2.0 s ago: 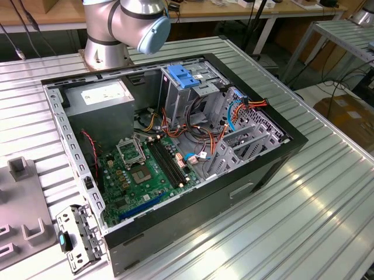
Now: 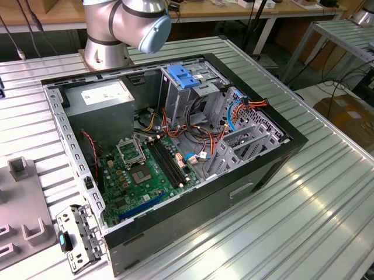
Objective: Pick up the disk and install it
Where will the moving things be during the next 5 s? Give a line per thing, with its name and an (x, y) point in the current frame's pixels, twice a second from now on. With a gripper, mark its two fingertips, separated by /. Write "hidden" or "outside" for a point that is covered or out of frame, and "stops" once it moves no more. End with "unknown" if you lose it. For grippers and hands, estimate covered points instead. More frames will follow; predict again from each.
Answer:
hard disk in blue caddy: (1, 86) (2, 78) (3, 72) (4, 65) (5, 60) (6, 56) (8, 51) (10, 50) (13, 48) (15, 46) (19, 46)

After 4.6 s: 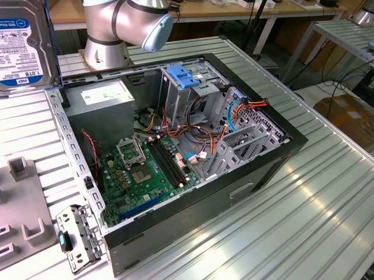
hard disk in blue caddy: (16, 45) (20, 46) (23, 47) (30, 50) (36, 50) (43, 50) (49, 50) (55, 50) (62, 50) (70, 50) (78, 50)
gripper: outside outside outside outside outside (3, 24)/(6, 35) (12, 24)/(16, 35) (20, 24)/(25, 35) (30, 24)/(34, 35) (38, 24)/(44, 35) (47, 24)/(52, 34)

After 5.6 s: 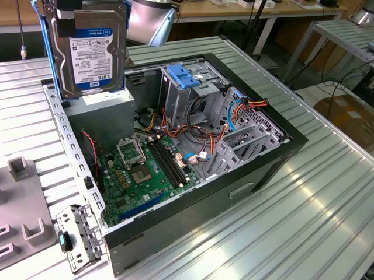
hard disk in blue caddy: (88, 50) (101, 50) (115, 50) (129, 50) (136, 50) (137, 51) (137, 51) (138, 51) (139, 52) stops
gripper: (60, 24)/(66, 35) (66, 28)/(72, 39) (88, 28)/(95, 38) (110, 27)/(117, 37) (114, 29)/(122, 39) (116, 30)/(123, 39) (116, 30)/(123, 39) (116, 30)/(123, 39) (117, 31)/(124, 40) stops

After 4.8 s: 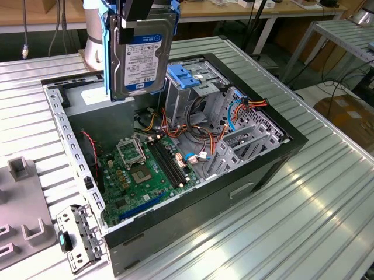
hard disk in blue caddy: (140, 54) (141, 55) (141, 56) (142, 57) (143, 59) (144, 60) (145, 62) (147, 63) (149, 63) (151, 64) (153, 64)
gripper: (118, 32)/(125, 42) (119, 33)/(126, 43) (119, 34)/(127, 44) (120, 35)/(128, 45) (121, 36)/(129, 46) (122, 37)/(130, 47) (123, 39)/(131, 49) (124, 40)/(132, 51) (127, 42)/(135, 53) (134, 42)/(143, 52) (135, 42)/(144, 52)

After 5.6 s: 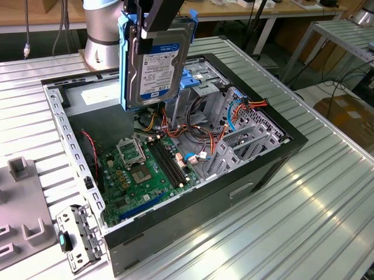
hard disk in blue caddy: (156, 65) (158, 67) (161, 69) (163, 72) (167, 74) (176, 73) (185, 72) (190, 74) (194, 78) (199, 84) (205, 87)
gripper: (135, 42)/(144, 52) (136, 42)/(144, 52) (138, 45)/(146, 55) (142, 49)/(150, 60) (145, 53)/(154, 64) (154, 52)/(164, 63) (168, 51)/(177, 62) (171, 52)/(180, 62) (175, 56)/(185, 67) (180, 62)/(191, 74) (186, 67)/(196, 78)

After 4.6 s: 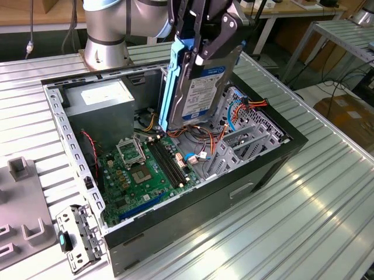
hard disk in blue caddy: (200, 85) (206, 87) (212, 89) (219, 93) (228, 99) (235, 97) (239, 96) (240, 96) (241, 96) (242, 96) (245, 95)
gripper: (181, 63)/(192, 75) (187, 67)/(198, 78) (195, 67)/(205, 78) (202, 73)/(212, 84) (209, 78)/(220, 90) (222, 78)/(234, 89) (230, 77)/(242, 87) (231, 76)/(243, 87) (231, 76)/(243, 87) (232, 76)/(243, 87) (234, 76)/(246, 87)

